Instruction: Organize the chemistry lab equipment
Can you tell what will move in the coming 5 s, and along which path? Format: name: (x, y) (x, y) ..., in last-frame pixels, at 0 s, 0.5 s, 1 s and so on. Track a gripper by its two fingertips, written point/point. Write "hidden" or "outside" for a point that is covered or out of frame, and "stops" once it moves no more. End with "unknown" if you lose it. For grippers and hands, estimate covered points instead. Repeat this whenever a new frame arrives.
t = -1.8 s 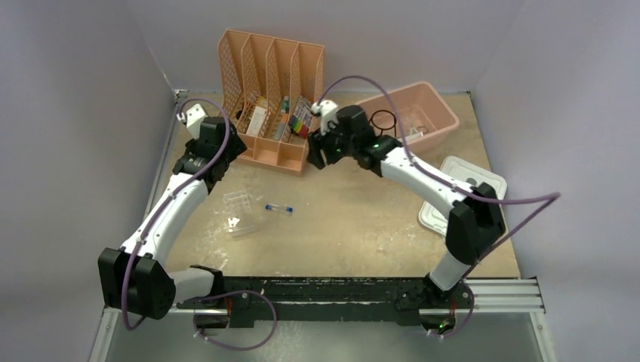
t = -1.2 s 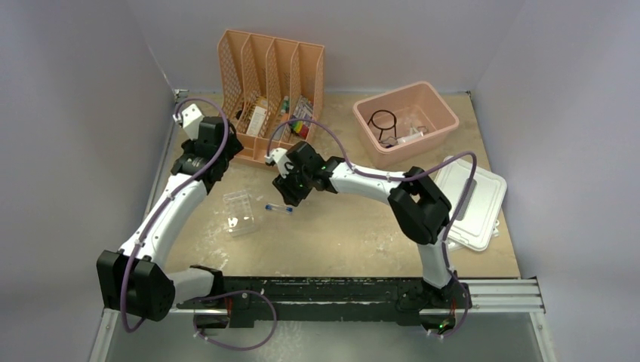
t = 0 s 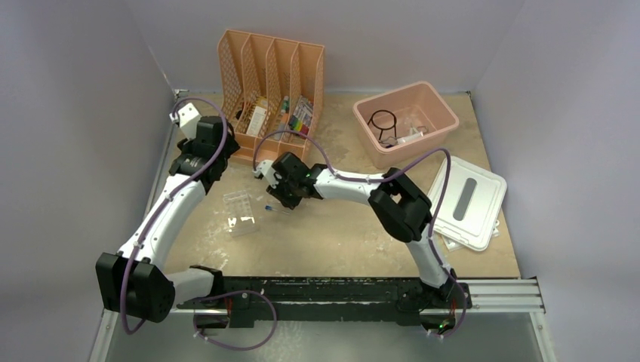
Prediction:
blue-capped test tube: (281, 208) (282, 205) (285, 187) (289, 177) (291, 171) (292, 159) (297, 123) (295, 116) (292, 110) (299, 115) (313, 130)
robot's left gripper: (207, 155)/(226, 142) (207, 157)/(226, 141) (233, 167)/(251, 151) (274, 173)/(282, 162) (286, 169)/(288, 166) (288, 161)/(290, 158) (286, 115)/(285, 112) (282, 105)/(281, 102) (281, 105)/(280, 102) (280, 117)/(280, 98) (221, 180)/(238, 164)
robot's right gripper: (284, 205)/(286, 201) (287, 204)/(288, 202) (290, 190)/(291, 188) (291, 182)/(292, 181) (294, 177)/(295, 176) (293, 169)/(304, 160) (303, 119)/(317, 122) (299, 106)/(305, 110) (297, 107)/(299, 108) (300, 113)/(301, 113) (315, 127)/(316, 127)

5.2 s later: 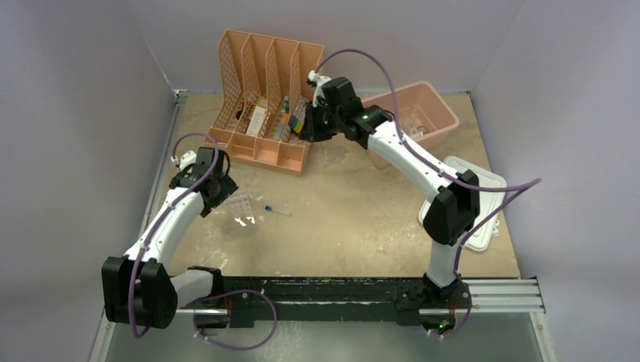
blue-capped test tube: (297, 139) (291, 151) (287, 157) hidden hidden hidden hidden hidden (277, 185) stops
clear test tube rack: (240, 211) (246, 209) (258, 203) (258, 202) (258, 202) (258, 202) (260, 203) stops
robot's left gripper: (210, 208)/(228, 192) (229, 211)/(242, 198) (245, 198)/(256, 189) (211, 177)/(227, 165) (201, 180)/(215, 169) (222, 204)/(232, 193) (240, 202)/(248, 194) (247, 196)/(254, 187) (243, 194)/(251, 185) stops
robot's right gripper: (301, 137)/(302, 137) (290, 152)/(292, 152) (289, 153)/(291, 153) (273, 169)/(274, 168) (268, 175)/(270, 174) (266, 174)/(267, 173) (271, 179)/(273, 178) (278, 180)/(279, 179) (276, 181)/(279, 178) (271, 179)/(274, 177) (266, 175)/(276, 168)

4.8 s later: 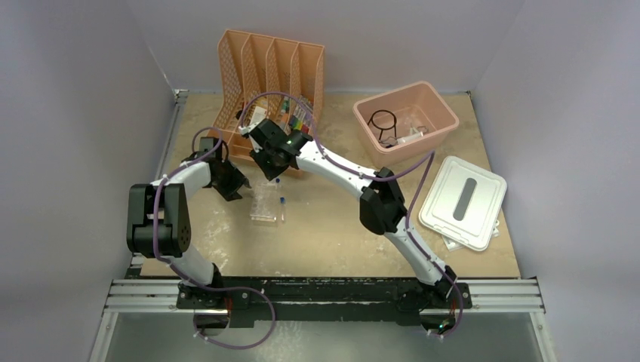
blue-capped test tube: (283, 209) (283, 209) (283, 209) (283, 209) (283, 209) (283, 209) (283, 209) hidden hidden (297, 189) (290, 190)
robot's left gripper: (241, 195)/(249, 187) (238, 193)/(248, 184) (238, 192)/(248, 183) (238, 189)/(247, 180) (227, 179)/(237, 170) (212, 171)/(223, 161) (210, 176)/(222, 166) (208, 180)/(220, 169) (208, 180)/(219, 168) (234, 178)/(248, 164) (273, 178)/(282, 170)
robot's right gripper: (268, 176)/(273, 172) (273, 167)/(282, 161) (281, 186)/(284, 184) (276, 183)/(279, 180) (283, 189)/(293, 181) (285, 198)/(298, 195) (281, 208)/(294, 204) (285, 211)/(297, 205) (294, 207)/(295, 207) (308, 207)/(308, 206) (290, 194)/(291, 193)

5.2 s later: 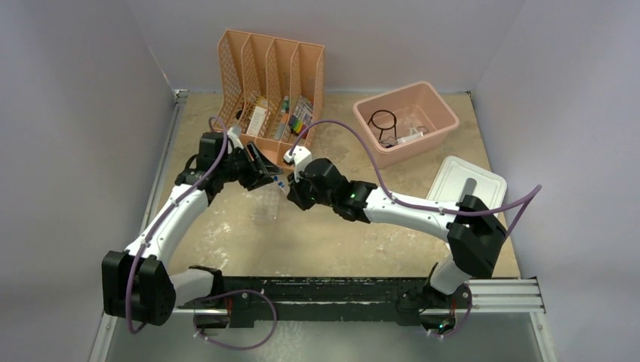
blue-capped test tube: (286, 190) (283, 189) (270, 186) hidden hidden hidden hidden hidden hidden hidden hidden
robot's left gripper: (274, 179)/(282, 171) (280, 185)/(283, 182) (265, 177)/(268, 176) (259, 178)/(263, 177) (268, 181)/(272, 180) (265, 180)/(269, 179) (269, 179)/(273, 178) (269, 179)/(273, 179) (269, 184)/(274, 183) (260, 183)/(279, 181) (260, 159)/(284, 153)
robot's right gripper: (289, 195)/(290, 195) (287, 194)/(288, 193) (283, 195)/(292, 187) (317, 186)/(329, 184) (322, 188)/(333, 186) (331, 184)/(342, 184) (334, 183)/(345, 184) (335, 184)/(345, 184) (336, 185)/(347, 186) (337, 184)/(348, 184) (347, 179)/(360, 179)

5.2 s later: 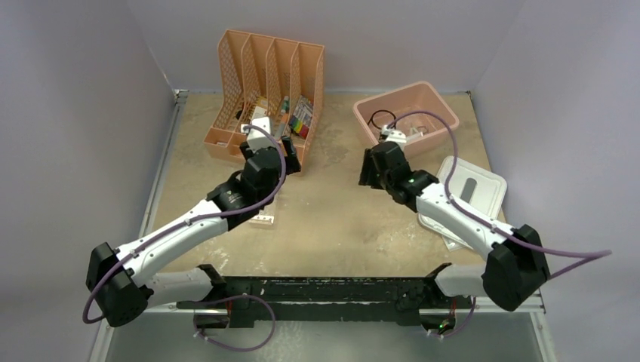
white bin lid: (463, 202) (463, 202) (463, 202) (462, 202) (463, 199) (465, 191) (467, 186) (466, 181) (465, 179) (433, 133) (402, 88)
robot's left gripper: (270, 152)/(294, 148) (299, 148)/(323, 150) (301, 150)/(325, 153) (312, 158)/(334, 163) (324, 161)/(344, 165) (354, 165)/(373, 166) (399, 180)/(416, 181) (420, 184)/(428, 185) (429, 183)/(431, 183) (390, 139)/(393, 138) (364, 99)/(366, 98)
robot's right gripper: (362, 174)/(380, 176) (426, 185)/(434, 189) (423, 196)/(431, 201) (422, 199)/(429, 204) (427, 190)/(428, 191) (433, 179)/(434, 179) (436, 169)/(437, 170) (437, 163)/(438, 164) (433, 164)/(434, 165) (433, 128)/(448, 145) (433, 104)/(454, 121)

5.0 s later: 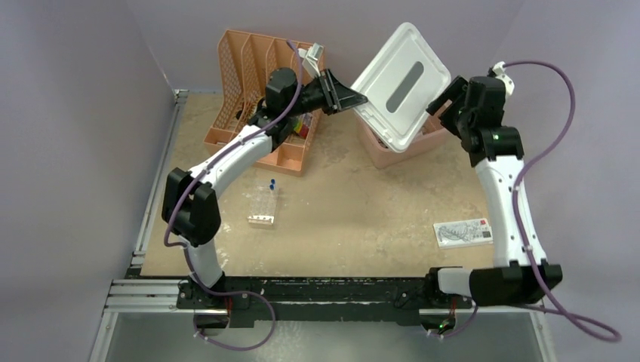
white bin lid: (402, 87) (402, 101) (401, 109) (393, 111) (388, 113) (392, 113) (398, 112) (403, 112) stops
robot's left gripper: (364, 99)/(366, 98) (370, 107)/(372, 105) (368, 111)/(370, 108) (352, 118)/(363, 111) (338, 120)/(355, 114) (332, 112)/(351, 106) (350, 125)/(361, 121) (351, 129)/(362, 125) (353, 134)/(364, 131) (354, 127)/(367, 125) (357, 128)/(372, 125)
robot's right gripper: (433, 105)/(454, 121) (442, 106)/(455, 118) (439, 111)/(454, 122) (433, 110)/(451, 119) (433, 107)/(453, 117) (434, 104)/(456, 113) (446, 111)/(464, 119) (452, 114)/(469, 121) (449, 115)/(468, 123) (451, 117)/(467, 124) (453, 121)/(463, 124)

